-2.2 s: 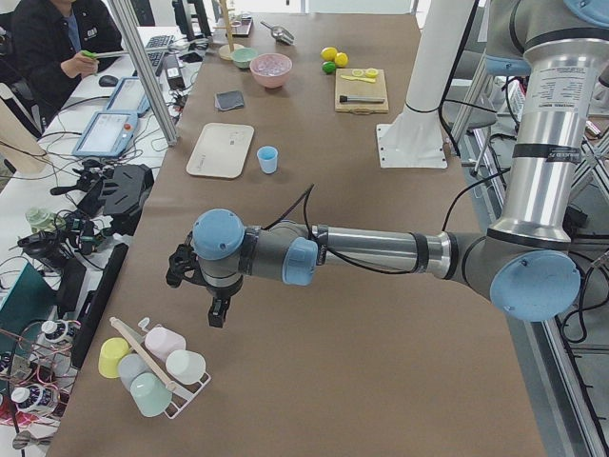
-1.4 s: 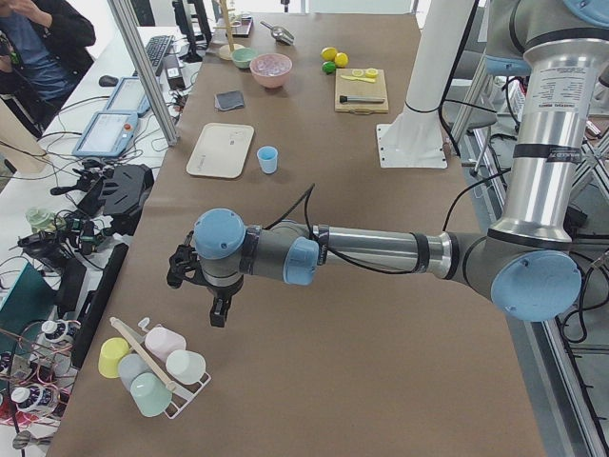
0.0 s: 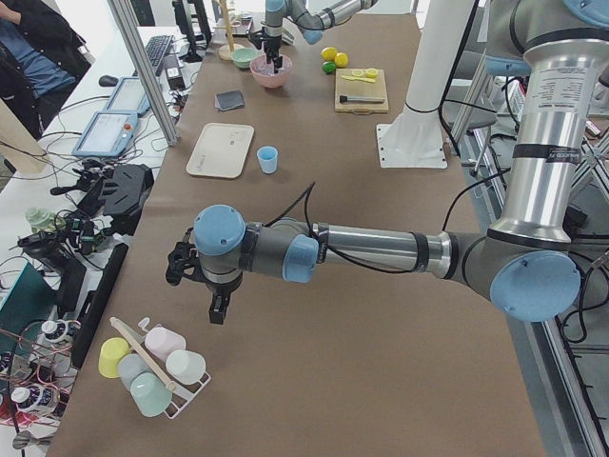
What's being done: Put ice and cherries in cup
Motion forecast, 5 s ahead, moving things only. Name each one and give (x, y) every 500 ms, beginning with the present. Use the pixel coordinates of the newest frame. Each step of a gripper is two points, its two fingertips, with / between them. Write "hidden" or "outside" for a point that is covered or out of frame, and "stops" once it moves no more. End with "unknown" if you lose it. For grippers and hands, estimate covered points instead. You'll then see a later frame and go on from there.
clear ice cube: (274, 70) (274, 70) (273, 69) (270, 67) (268, 66) (271, 95) hidden hidden hidden hidden hidden
robot's right gripper: (273, 74)/(266, 65) (273, 76)/(267, 68) (272, 76)/(269, 73) (268, 69)/(266, 66) (264, 65)/(262, 62) (273, 96)/(272, 93) (281, 132)/(280, 129) (280, 141)/(279, 138) (274, 144)/(274, 143) (282, 124)/(278, 118) (276, 78)/(267, 67)

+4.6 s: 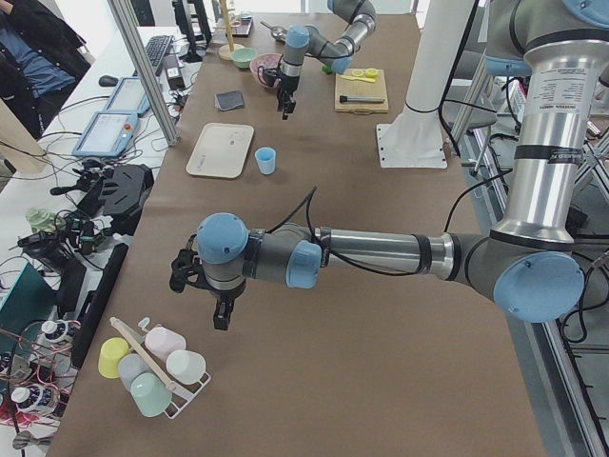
clear ice cube: (273, 72) (273, 72) (273, 72) (273, 72) (273, 72) (270, 74) (265, 76) (264, 92) (266, 116) (268, 139) hidden
robot's right gripper: (282, 119)/(277, 111) (275, 75)/(266, 64) (272, 74)/(263, 61) (270, 76)/(262, 64) (268, 77)/(263, 69) (265, 75)/(263, 71) (261, 69)/(259, 65) (272, 110)/(271, 105) (275, 140)/(273, 135) (268, 148)/(267, 144) (273, 145)/(269, 136)

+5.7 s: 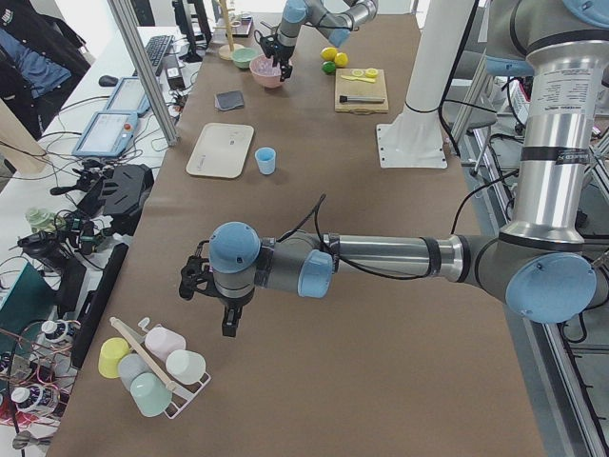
clear ice cube: (280, 72) (280, 72) (280, 72) (280, 72) (276, 71) (270, 69) (273, 75) (282, 93) (278, 115) (275, 137) (277, 155)
robot's right gripper: (279, 82)/(272, 69) (274, 68)/(267, 54) (271, 72)/(264, 61) (275, 75)/(267, 65) (275, 76)/(270, 69) (273, 75)/(270, 71) (264, 64)/(261, 60) (279, 98)/(277, 94) (282, 140)/(281, 136) (267, 145)/(266, 141) (271, 150)/(270, 145)

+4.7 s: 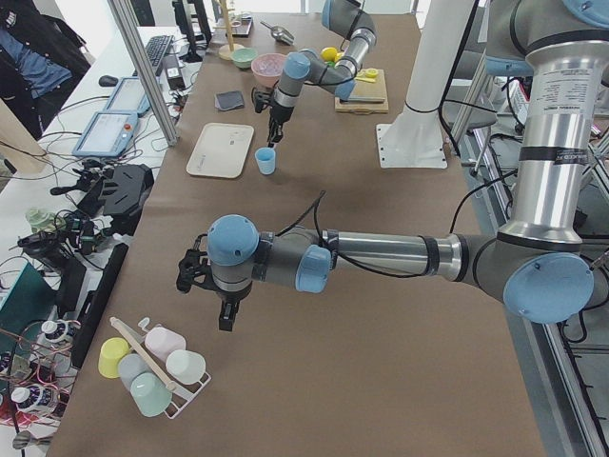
clear ice cube: (273, 146) (279, 160) (284, 175) stops
robot's right gripper: (269, 147)/(268, 143) (271, 150)/(270, 145) (270, 148)/(270, 146) (285, 162)/(282, 152) (291, 170)/(293, 157) (288, 177)/(294, 165) (285, 178)/(288, 165) (286, 180)/(286, 165) stops

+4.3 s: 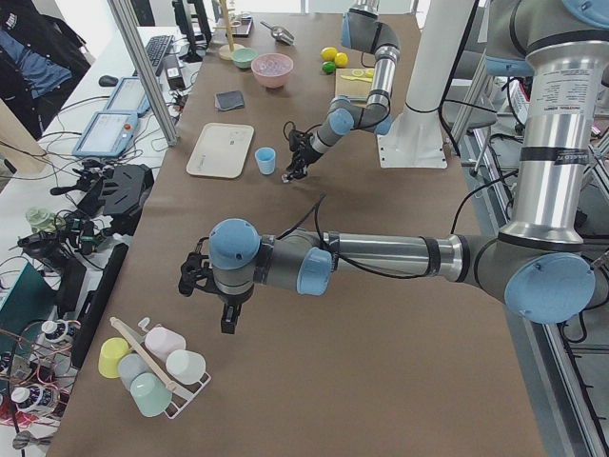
clear ice cube: (285, 178) (285, 178) (285, 178) (285, 177) (283, 173) (280, 169) (270, 158) (267, 153) (263, 148) hidden hidden
robot's left gripper: (231, 324)/(240, 289) (232, 325)/(240, 289) (232, 324)/(240, 288) (231, 324)/(240, 288) (232, 325)/(240, 289) (232, 325)/(240, 290) (234, 327)/(242, 291) (237, 329)/(245, 293) (237, 329)/(245, 293) (235, 328)/(243, 292) (230, 308)/(237, 276)
robot's right gripper: (286, 179)/(286, 172) (285, 180)/(284, 169) (285, 182)/(284, 170) (285, 183)/(285, 174) (286, 182)/(285, 177) (283, 176)/(283, 171) (261, 151)/(261, 146) (256, 147)/(256, 142) (262, 150)/(263, 145) (263, 151)/(263, 138) (267, 121)/(266, 108)

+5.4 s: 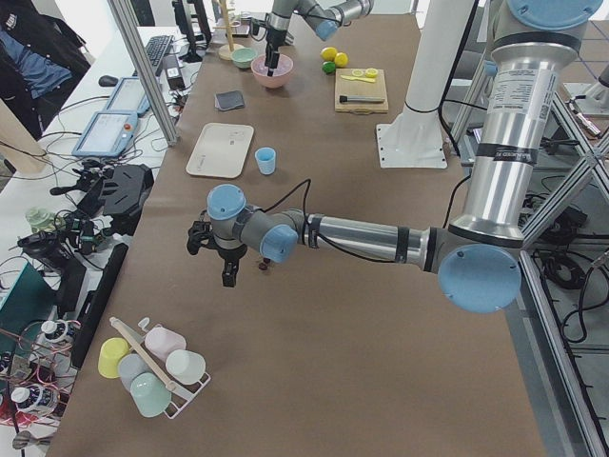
dark red cherries: (265, 262) (265, 262) (265, 262) (265, 262) (265, 262) (263, 260) (262, 257) (259, 250) (253, 202) (247, 155) (255, 152)
robot's left gripper: (233, 282)/(239, 255) (243, 265)/(249, 241) (247, 263)/(253, 240) (249, 266)/(255, 243) (256, 275)/(262, 253) (258, 273)/(264, 255) (260, 267)/(262, 261) (251, 258)/(252, 253) (224, 205)/(224, 199) (241, 159)/(239, 155) (257, 154)/(254, 150)
robot's right gripper: (268, 74)/(265, 65) (278, 28)/(273, 20) (293, 12)/(288, 4) (302, 10)/(297, 3) stops

